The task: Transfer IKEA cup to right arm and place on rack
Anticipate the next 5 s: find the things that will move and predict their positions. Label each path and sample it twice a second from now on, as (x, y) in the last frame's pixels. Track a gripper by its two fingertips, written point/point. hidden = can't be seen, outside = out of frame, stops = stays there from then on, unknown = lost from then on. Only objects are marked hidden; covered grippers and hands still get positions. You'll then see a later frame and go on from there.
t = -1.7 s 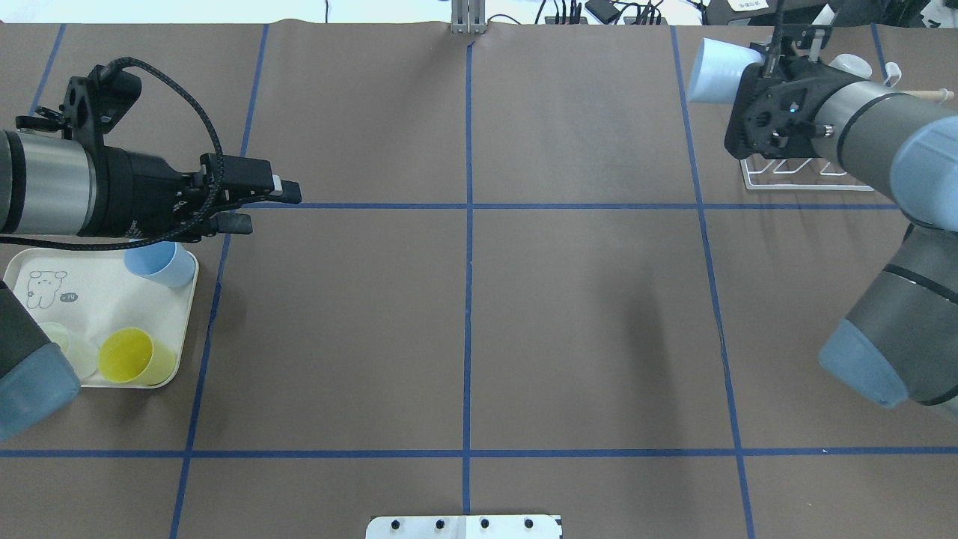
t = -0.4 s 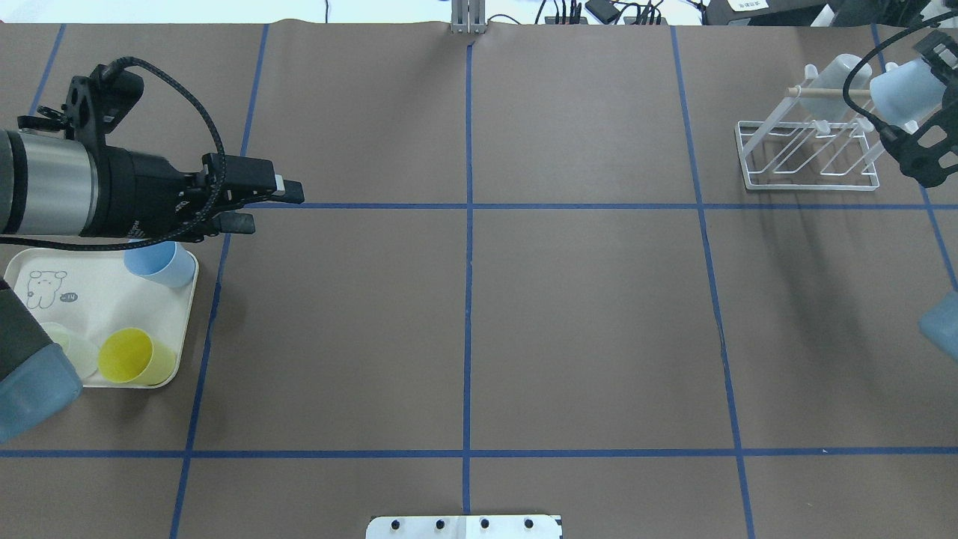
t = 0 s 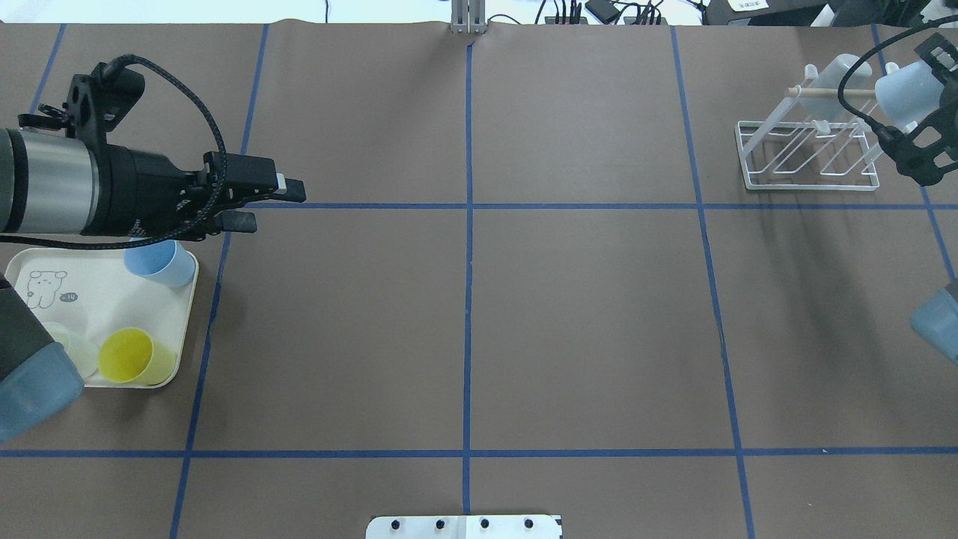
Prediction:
pale blue cup: (909, 93) (898, 97) (888, 100) (888, 102) (892, 106) (888, 118) (876, 123) (872, 124) (865, 129) (858, 135) (850, 141)
robot's right gripper: outside/(930, 50) (946, 83)/(914, 54) (939, 88)/(907, 61) (938, 90)/(906, 63) (947, 97)/(914, 69) (936, 110)/(902, 84) (925, 114)/(891, 89) (921, 115)/(888, 89) (914, 112)/(881, 87) (917, 116)/(872, 82) (909, 109)/(868, 67)

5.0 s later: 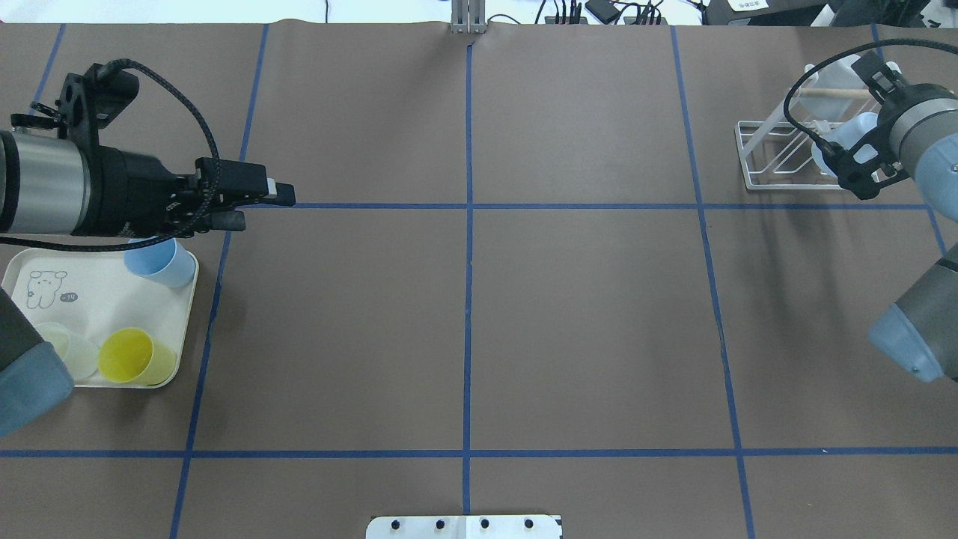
cream white cup: (55, 352) (55, 352) (55, 352) (55, 352) (55, 352) (55, 352) (55, 352) (58, 352) (60, 347) (54, 329) (47, 310)
robot's left gripper: (246, 220)/(292, 197) (151, 212)/(200, 211) (85, 224)/(138, 235) (33, 249)/(85, 266) outside/(19, 314) outside/(16, 322) outside/(28, 327) (2, 310)/(42, 339) (36, 319)/(51, 330) (46, 325)/(48, 326) (42, 323)/(42, 324)
robot's right gripper: (909, 109)/(868, 67) (864, 136)/(856, 75) (801, 175)/(831, 110) (751, 207)/(788, 151) (741, 213)/(778, 158) stops

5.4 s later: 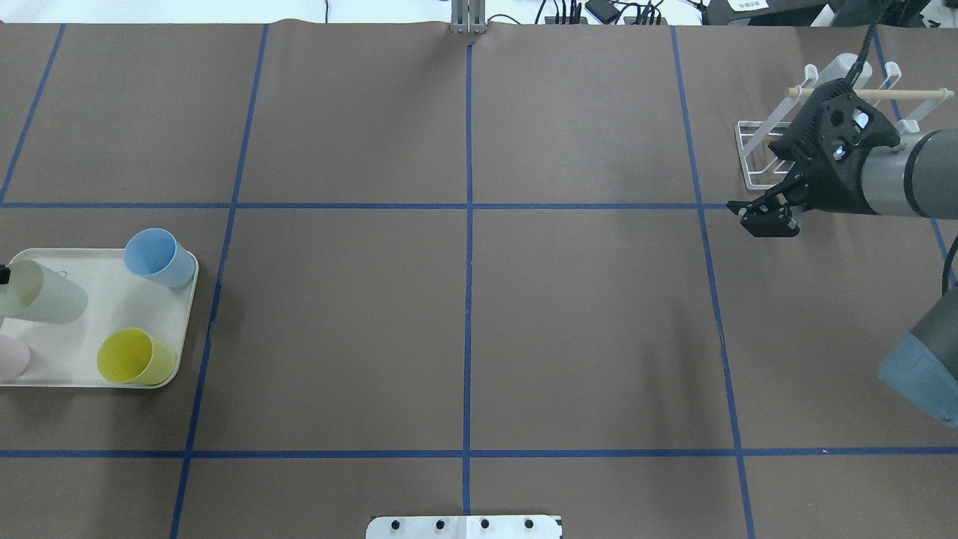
cream white cup: (42, 293) (115, 234) (188, 175) (314, 122) (385, 126) (415, 148) (435, 173) (438, 183) stops
robot's left gripper: (7, 275)/(8, 275) (44, 205)/(45, 205) (155, 161)/(155, 159) (270, 141)/(271, 139) (340, 148)/(341, 147) (378, 176)/(379, 175) (391, 194)/(392, 193) (396, 205)/(396, 203) stops
robot's right gripper: (731, 206)/(768, 151) (682, 192)/(720, 139) (624, 197)/(662, 141) (526, 215)/(565, 156) (464, 230)/(507, 168) (448, 237)/(488, 172) (446, 239)/(485, 173) (444, 238)/(484, 172) (441, 237)/(481, 169) (440, 235)/(478, 170) (444, 226)/(473, 175)

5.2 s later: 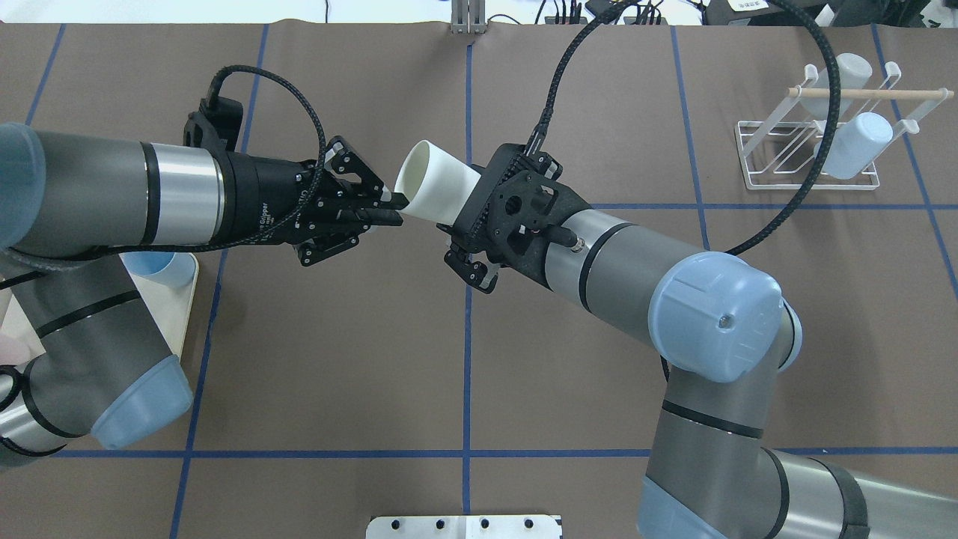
cream white cup: (442, 186) (478, 173) (515, 161) (606, 125) (723, 116) (804, 109) (852, 101) (854, 103) (848, 101) (841, 106) (835, 113)
robot's left gripper: (400, 211)/(403, 205) (348, 208)/(378, 156) (246, 203)/(284, 160) (204, 210)/(244, 183) stops
robot's right gripper: (445, 225)/(474, 175) (451, 225)/(479, 176) (501, 212)/(528, 167) (606, 156)/(631, 111) (748, 140)/(766, 93) (852, 122)/(855, 74) (892, 108)/(877, 66) (910, 102)/(885, 65) (897, 99)/(871, 63) (894, 102)/(868, 67) (894, 106)/(868, 72)

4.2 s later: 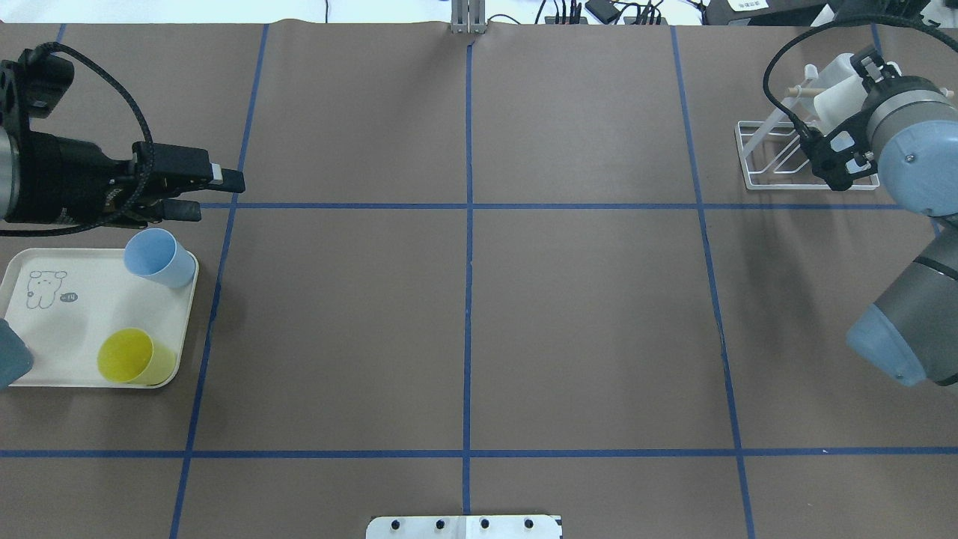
cream white cup: (844, 100) (839, 108) (834, 115) (830, 123) (827, 129) (822, 133) (810, 140) hidden hidden hidden (807, 142)
robot's left gripper: (201, 210)/(242, 184) (201, 210)/(242, 184) (202, 210)/(242, 184) (199, 212)/(239, 186) (198, 213)/(238, 187) (199, 213)/(239, 187) (188, 216)/(229, 192) (89, 233)/(135, 230) (50, 219)/(103, 223) (74, 204)/(127, 207) (94, 224)/(146, 228)
robot's right gripper: (894, 99)/(869, 63) (895, 104)/(869, 69) (889, 108)/(863, 75) (877, 120)/(850, 88) (875, 126)/(847, 95) (872, 125)/(840, 89) (848, 115)/(814, 68) (795, 127)/(790, 65) (725, 150)/(759, 85) (635, 181)/(683, 131) (616, 195)/(663, 146)

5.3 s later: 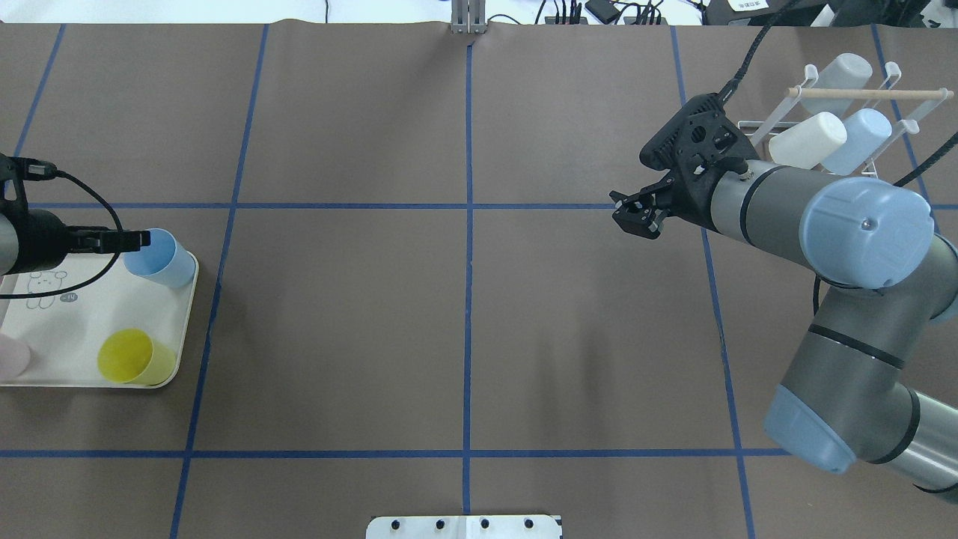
blue cup: (160, 258) (160, 258) (162, 256) (152, 251) (180, 225) (290, 187) (356, 180) (387, 198) (419, 215) (429, 224) (431, 226)
robot's left gripper: (95, 232)/(146, 237) (113, 244)/(150, 248) (135, 246)/(137, 246) (120, 243)/(121, 243) (141, 218)/(142, 218) (247, 183)/(248, 182) (340, 198)/(341, 196) (384, 221)/(385, 219) (390, 232)/(391, 231) stops
robot's right gripper: (616, 196)/(663, 148) (614, 199)/(661, 151) (613, 201)/(660, 153) (610, 205)/(656, 156) (570, 219)/(615, 169) (514, 256)/(556, 204) (471, 282)/(510, 223) (432, 288)/(474, 225) (430, 286)/(472, 223) stops

